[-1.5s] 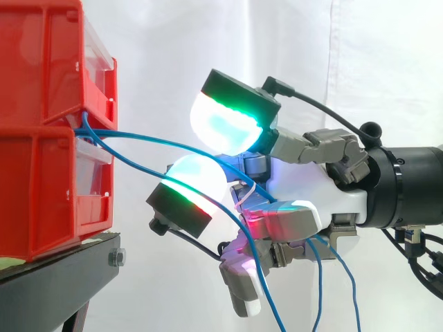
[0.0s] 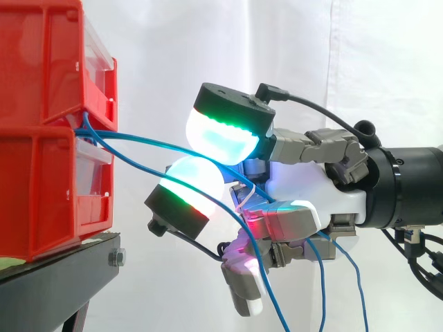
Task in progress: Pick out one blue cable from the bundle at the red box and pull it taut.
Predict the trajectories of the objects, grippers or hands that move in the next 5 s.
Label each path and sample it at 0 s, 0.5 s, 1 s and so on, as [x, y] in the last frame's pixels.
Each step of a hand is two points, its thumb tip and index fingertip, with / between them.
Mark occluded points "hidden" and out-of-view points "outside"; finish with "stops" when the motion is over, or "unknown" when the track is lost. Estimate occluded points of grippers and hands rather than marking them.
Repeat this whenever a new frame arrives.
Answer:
thin blue cable: [245, 181] [243, 182] [240, 183] [237, 183] [232, 179] [229, 180] [227, 182] [230, 185] [236, 188] [239, 191] [239, 195]
blue cable with yellow tie: [238, 175] [249, 183] [260, 191] [258, 196] [254, 205] [238, 207] [218, 206] [212, 206] [215, 207] [214, 207] [208, 209]
thick blue cable: [212, 199] [209, 200] [207, 201] [205, 201] [203, 201] [160, 204] [107, 208] [94, 207] [101, 205] stops
robot hand with glowing fingertips: [209, 146]/[202, 174] [219, 155]/[202, 176] [230, 165]/[202, 177] [240, 175]/[199, 170] [248, 188]/[196, 167] [249, 195]/[192, 167] [249, 201]/[186, 167] [238, 177]/[184, 167] [220, 144]/[184, 167] [207, 142]/[186, 170] [206, 156]/[188, 176]

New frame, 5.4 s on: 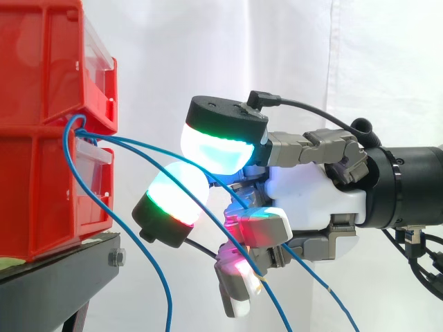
thin blue cable: [234, 195] [231, 195] [231, 195] [231, 195] [233, 196] [243, 191] [269, 176] [289, 168] [287, 172] stops
thick blue cable: [103, 206] [92, 207] [94, 207] [97, 207] [98, 207] [97, 208] [106, 213] [116, 216] stops
robot hand with glowing fingertips: [206, 157]/[188, 178] [206, 158]/[187, 178] [210, 157]/[187, 178] [213, 159]/[187, 178] [215, 164]/[187, 179] [230, 162]/[202, 177] [264, 154]/[238, 170] [292, 152]/[268, 170] [293, 159]/[269, 175] stops

